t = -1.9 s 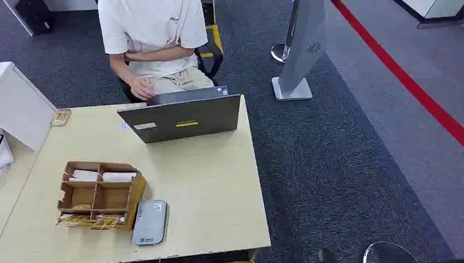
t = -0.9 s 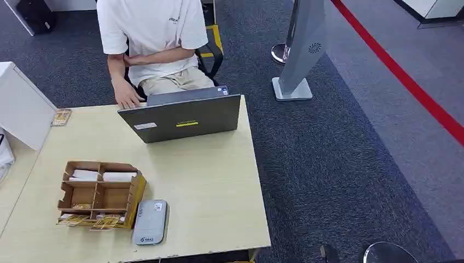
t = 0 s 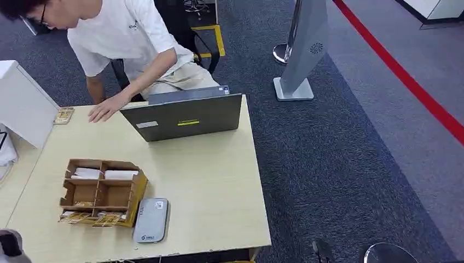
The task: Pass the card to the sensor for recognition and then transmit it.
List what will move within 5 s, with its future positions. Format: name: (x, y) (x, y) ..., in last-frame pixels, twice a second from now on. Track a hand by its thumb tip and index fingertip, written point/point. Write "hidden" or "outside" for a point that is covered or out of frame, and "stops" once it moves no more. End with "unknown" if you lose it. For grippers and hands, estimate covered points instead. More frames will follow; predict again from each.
white ID card: hidden hidden hidden hidden hidden (79, 71) (85, 78) (91, 86) (100, 100) (121, 140) (136, 174)
left robot hand: outside (46, 38)/(14, 1) (69, 47)/(38, 0) (73, 58)/(44, 8) (77, 68)/(50, 16) (81, 77)/(57, 27) (87, 82)/(70, 47) (93, 87)/(82, 68) (103, 99)/(97, 92) (128, 138)/(124, 130) (146, 172)/(143, 163)
right robot hand: (303, 262)/(317, 240) (296, 262)/(310, 238) (294, 262)/(307, 238) (295, 262)/(307, 239) (295, 262)/(308, 240) (295, 262)/(308, 242) (297, 262)/(310, 243) (299, 262)/(312, 245) (301, 262)/(314, 247) (305, 262)/(319, 252) (308, 262)/(322, 255)
human hand on the left: (106, 106)/(101, 113) outside outside outside outside (78, 68)/(71, 73) (96, 71)/(90, 78) (114, 75)/(109, 82) (133, 77)/(129, 84) (151, 72)/(150, 79) (164, 70)/(164, 77)
human hand on the right: (98, 108)/(88, 115) (91, 107)/(82, 115) (91, 106)/(82, 114) (92, 106)/(82, 114) (92, 106)/(82, 114) (94, 104)/(85, 112) (103, 92)/(95, 100) (113, 81)/(105, 89) (124, 71)/(118, 79) (144, 65)/(141, 74) (159, 65)/(159, 74)

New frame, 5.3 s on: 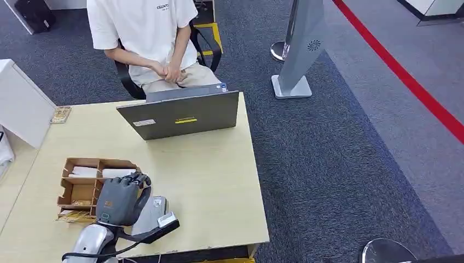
white ID card: (140, 190) (137, 206) (129, 216) (125, 219) (124, 219) (123, 193) (112, 155) (75, 36) (72, 16) (91, 31) (126, 53)
left robot hand: (149, 188)/(147, 179) (144, 205)/(142, 196) (136, 215)/(135, 206) (132, 217)/(130, 209) (130, 219)/(127, 211) (124, 199)/(121, 190) (113, 163)/(109, 155) (77, 46)/(71, 36) (73, 22)/(68, 9) (85, 37)/(79, 17) (106, 71)/(96, 34)
human hand on the left: (167, 71)/(167, 78) (162, 78)/(160, 87) (160, 79)/(158, 88) (160, 78)/(159, 88) (160, 78)/(159, 88) (160, 77)/(159, 87) (163, 81)/(159, 89) (161, 83)/(156, 90) (158, 81)/(153, 89) (156, 78)/(153, 85) (155, 73)/(155, 79)
human hand on the right: (165, 70)/(166, 80) (160, 79)/(158, 88) (158, 80)/(156, 90) (157, 80)/(157, 89) (157, 80)/(156, 89) (157, 79)/(155, 88) (142, 56)/(137, 67) (106, 51)/(96, 68) (87, 30)/(80, 44) (93, 24)/(89, 33) (128, 47)/(125, 54)

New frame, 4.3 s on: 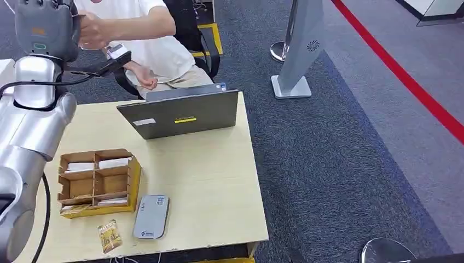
white ID card: (77, 22) (112, 44) (147, 66) (168, 70) (186, 70) hidden hidden hidden (172, 71) (180, 73) (181, 73)
left robot hand: (77, 24)/(72, 11) (98, 57)/(90, 27) (119, 91)/(107, 43) (128, 136)/(118, 88) (133, 185)/(128, 141) (129, 213)/(104, 176) (107, 215)/(78, 180) (81, 221)/(49, 187) (63, 230)/(28, 198) (63, 231)/(30, 198) (84, 218)/(55, 184)
human hand on the left: (157, 80)/(152, 88) (156, 75)/(155, 82) (155, 70)/(157, 75) (169, 68)/(170, 75) (188, 68)/(186, 76) (179, 69)/(178, 78) (171, 69)/(168, 78) (173, 68)/(169, 76) (173, 67)/(179, 80) (175, 65)/(180, 76) (174, 68)/(176, 76)
human hand on the right: (78, 15)/(75, 24) (114, 38)/(111, 46) (149, 61)/(147, 68) (166, 64)/(167, 72) (178, 63)/(183, 72) (173, 63)/(174, 72) (164, 64)/(162, 72) (163, 62)/(159, 71) (170, 67)/(174, 78) (177, 67)/(182, 78) (178, 67)/(185, 78)

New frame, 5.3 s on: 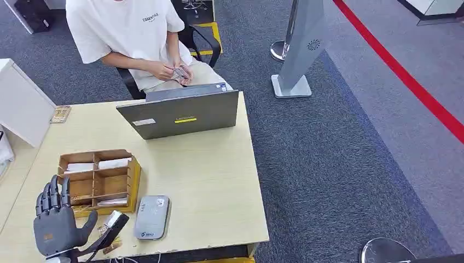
left robot hand: (94, 211)/(67, 177) (96, 209)/(66, 175) (90, 213)/(59, 180) (84, 215)/(51, 183) (82, 217)/(48, 185) (78, 218)/(44, 186) (75, 217)/(40, 186) (71, 215)/(49, 193) (66, 212)/(60, 201) (69, 202)/(73, 197) (82, 179)/(87, 175)

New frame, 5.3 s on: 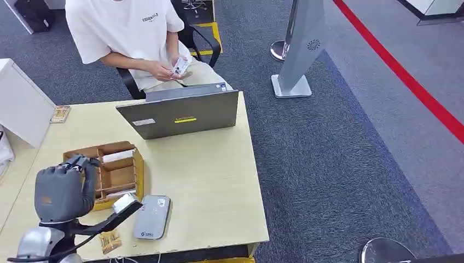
white ID card: (181, 66) (194, 73) (206, 79) (214, 83) (217, 83) (220, 83) (221, 82) (220, 82) (220, 81) hidden hidden
yellow hotel card: (110, 236) (110, 236) (109, 236) (110, 230) (113, 217) (117, 203) (117, 197) (116, 198) (113, 200) (111, 202) (111, 203)
left robot hand: (91, 166)/(96, 161) (100, 179)/(99, 158) (109, 193)/(101, 156) (113, 202)/(101, 155) (109, 206)/(97, 158) (105, 209)/(92, 161) (102, 210)/(88, 162) (102, 210)/(89, 162) (110, 215)/(99, 168) (112, 218)/(101, 171) (108, 217)/(93, 172)
human hand on the left: (173, 70)/(178, 76) (141, 126)/(148, 129) (109, 182)/(118, 182) (93, 214)/(101, 213) (100, 209)/(104, 211) (108, 203)/(108, 209) (97, 200)/(94, 207) (92, 159)/(85, 173) (103, 138)/(91, 149) (124, 129)/(113, 135) (154, 106)/(149, 112)
human hand on the right: (175, 62)/(181, 76) (188, 69)/(195, 78) (200, 76)/(210, 80) (209, 81)/(219, 81) (212, 80)/(222, 81) (216, 80)/(225, 80) (216, 79)/(226, 80) (216, 79)/(226, 79) (215, 78)/(225, 78) (209, 77)/(218, 78) (198, 77)/(207, 81)

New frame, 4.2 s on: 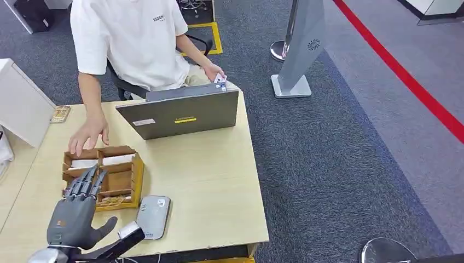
white ID card: (220, 80) hidden hidden hidden hidden hidden hidden hidden (182, 80) stops
yellow hotel card: (112, 202) (111, 203) (111, 204) (110, 204) (110, 204) (110, 204) (109, 201) (108, 199) (109, 193) (111, 177) (93, 113)
left robot hand: (115, 218)/(105, 171) (110, 217)/(98, 172) (106, 217)/(90, 172) (103, 216)/(85, 172) (107, 212)/(91, 170) (112, 211)/(96, 170) (109, 203)/(103, 186) (107, 201)/(106, 192) (107, 196)/(106, 187) (105, 182)/(106, 173) (90, 116)/(89, 106)
human hand on the left: (107, 143)/(91, 149) (136, 120)/(127, 126) (166, 97)/(163, 103) (189, 79)/(191, 85) (185, 80)/(187, 86) (182, 78)/(183, 86) (183, 78)/(184, 85) (184, 78)/(185, 85) (164, 78)/(168, 84) (114, 78)/(125, 81) (94, 61)/(104, 73)
human hand on the right: (215, 78)/(225, 77) (205, 77)/(214, 79) (194, 77)/(203, 82) (185, 76)/(193, 84) (181, 76)/(189, 84) (178, 76)/(186, 84) (179, 76)/(187, 84) (179, 76)/(188, 84) (179, 76)/(187, 84) stops

